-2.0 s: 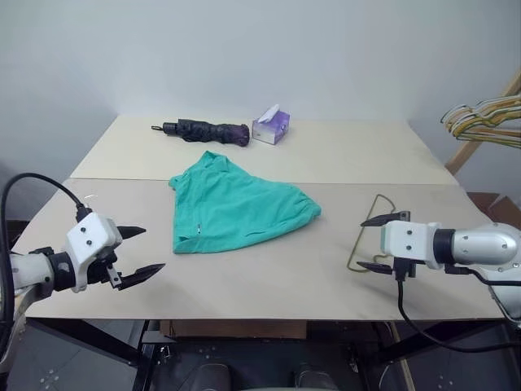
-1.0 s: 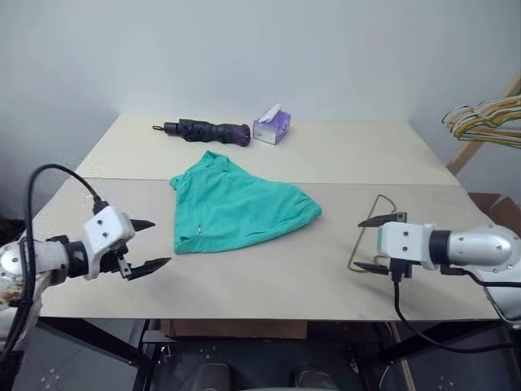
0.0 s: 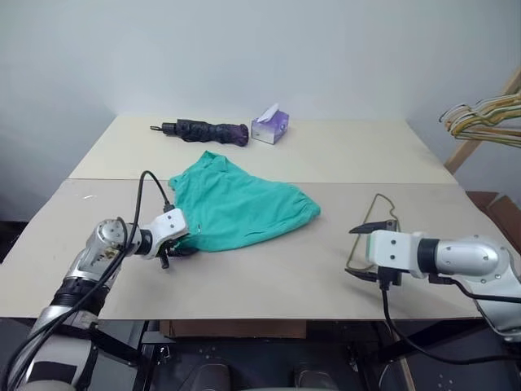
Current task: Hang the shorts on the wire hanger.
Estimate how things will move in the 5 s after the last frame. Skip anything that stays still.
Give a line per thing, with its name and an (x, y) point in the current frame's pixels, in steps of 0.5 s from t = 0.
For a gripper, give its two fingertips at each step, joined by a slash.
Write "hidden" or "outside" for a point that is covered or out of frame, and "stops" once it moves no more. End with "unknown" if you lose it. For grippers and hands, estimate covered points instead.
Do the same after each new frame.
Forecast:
teal shorts: (232, 209) (228, 208) (223, 212) (223, 212) (220, 217) (221, 232) (236, 37) (230, 212) (225, 240) (221, 244) (221, 244)
green wire hanger: (378, 234) (373, 232) (369, 229) (369, 229) (369, 229) (371, 231) (377, 231) (363, 227) (368, 229) stops
left gripper: (192, 231)/(199, 249) (189, 244)/(191, 247) (177, 250)/(179, 253) (176, 251)/(177, 254) (161, 256)/(163, 260) (152, 241)/(153, 245) (127, 18)/(126, 22) (156, 261)/(157, 264) (145, 313)/(146, 317) (157, 285)/(153, 315) (188, 221)/(193, 264)
right gripper: (349, 232)/(344, 270) (331, 221)/(327, 255) (299, 204)/(300, 229) (296, 217)/(296, 221) (303, 229)/(304, 232) (291, 231)/(292, 235) (328, 33)/(330, 37) (297, 247)/(298, 251) (302, 262)/(304, 266) (315, 256)/(323, 282) (340, 218)/(325, 238)

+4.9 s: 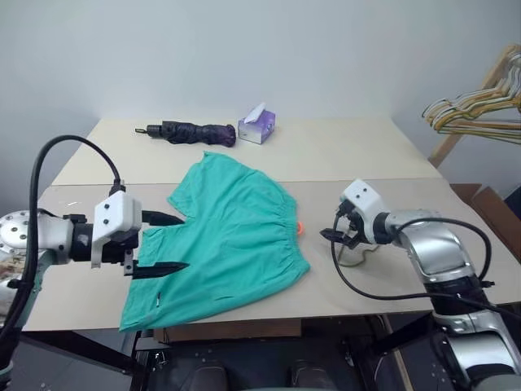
green wire hanger: (368, 229) (376, 231) (370, 229) (367, 227) (362, 219) (316, 158) (272, 150) (266, 152) (263, 154) (248, 143) (247, 139)
left gripper: (185, 222)/(190, 265) (199, 218)/(204, 260) (212, 216)/(215, 258) (220, 214)/(225, 255) (227, 203)/(236, 241) (245, 177)/(253, 185) (248, 150)/(255, 149) (248, 148)/(253, 147) (245, 151)/(248, 152) (221, 139)/(223, 142) (215, 135)/(217, 138)
right gripper: (335, 213)/(320, 233) (357, 236)/(348, 256) (347, 233)/(338, 239) (345, 232)/(341, 235) (340, 229)/(337, 233) (315, 192)/(313, 195) (286, 192)/(284, 195) (282, 193)/(280, 196) (292, 193)/(279, 215) (307, 210)/(296, 235) (285, 226)/(280, 245)

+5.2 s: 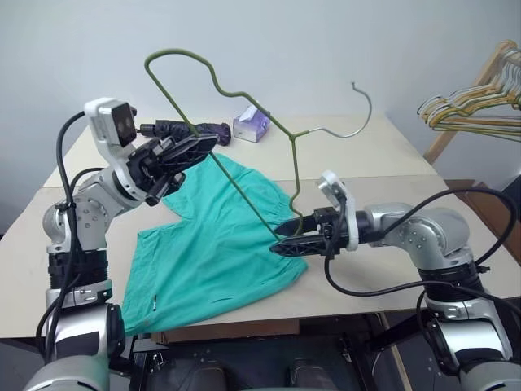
teal shorts: (219, 245) (219, 245) (219, 245) (221, 244) (220, 244) (218, 245) (216, 245) (218, 243) (219, 238) (220, 234) (210, 243)
green wire hanger: (249, 138) (247, 135) (257, 137) (311, 168) (326, 208) (335, 240) (324, 234) (316, 220) (302, 202) (288, 185) (266, 196)
left gripper: (216, 135)/(217, 138) (214, 133)/(216, 137) (211, 145)/(216, 155) (199, 203)/(212, 226) (206, 212)/(216, 238) (211, 220)/(220, 249) (212, 223)/(221, 252) (213, 222)/(222, 251) (210, 213)/(219, 243) (208, 204)/(217, 235) (202, 179)/(206, 212)
right gripper: (274, 231)/(269, 248) (273, 232)/(270, 240) (277, 232)/(275, 235) (314, 244)/(313, 247) (336, 271)/(336, 274) (353, 294)/(353, 297) (350, 292)/(349, 296) (342, 273)/(341, 276) (327, 255)/(327, 258) (313, 237)/(312, 240) (300, 239)/(299, 242)

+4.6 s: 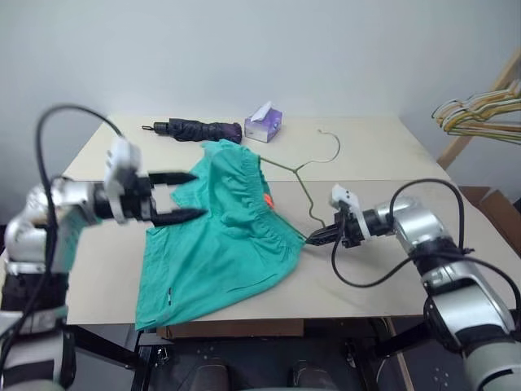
teal shorts: (218, 236) (208, 244) (198, 253) (194, 256) (194, 254) (192, 249) (192, 246) (205, 241) (225, 235) (239, 232) (249, 223)
green wire hanger: (281, 189) (262, 197) (244, 206) (239, 209) (235, 199) (233, 179) (234, 168) (235, 169) (235, 170) (233, 177) (237, 175)
left gripper: (199, 178)/(208, 212) (203, 179)/(206, 211) (207, 181)/(204, 211) (208, 194)/(209, 208) (204, 195)/(205, 199) (202, 180)/(203, 184) (202, 171)/(203, 175) (201, 172)/(202, 176) (201, 175)/(201, 180) (199, 182)/(199, 186) (202, 181)/(202, 185)
right gripper: (307, 239)/(305, 242) (298, 239)/(297, 242) (290, 239)/(289, 243) (288, 238)/(287, 242) (302, 213)/(296, 232) (306, 216)/(293, 235) (277, 239)/(270, 246) (275, 234)/(274, 237) (300, 215)/(300, 218) (316, 202)/(316, 205) (315, 169)/(315, 173)

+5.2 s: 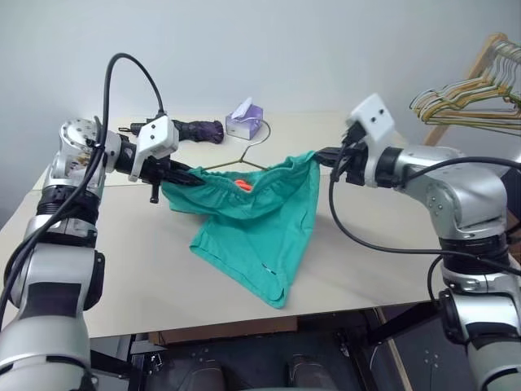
teal shorts: (253, 218) (253, 219) (257, 218) (258, 220) (257, 223) (257, 224) (262, 217) (307, 210) (375, 203) (441, 201) (484, 202)
green wire hanger: (239, 173) (241, 171) (246, 168) (247, 171) (247, 174) (246, 176) (275, 171) (360, 166) hidden hidden hidden
left gripper: (204, 180)/(204, 184) (206, 177)/(207, 180) (211, 175)/(212, 179) (210, 177)/(211, 181) (211, 178)/(212, 182) (209, 161)/(215, 182) (183, 118)/(201, 147) (197, 122)/(215, 155) (212, 126)/(228, 162) (222, 124)/(237, 165) (226, 121)/(240, 163)
right gripper: (313, 154)/(313, 158) (309, 166)/(309, 169) (308, 167)/(308, 170) (309, 165)/(302, 179) (299, 170)/(292, 189) (295, 184)/(290, 194) (313, 191)/(310, 196) (363, 190)/(361, 194) outside outside outside

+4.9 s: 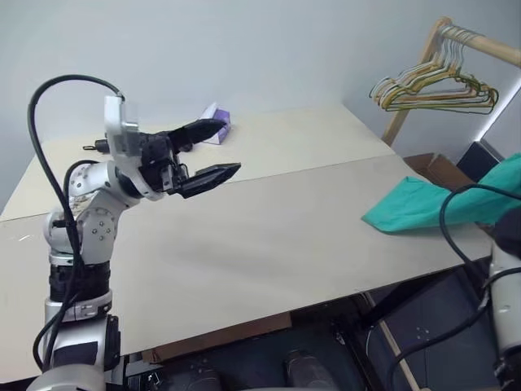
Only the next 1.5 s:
teal shorts: (484, 201) (484, 205) (486, 210) (487, 212)
left gripper: (226, 122)/(241, 165) (223, 115)/(236, 159) (221, 108)/(231, 153) (220, 114)/(233, 155)

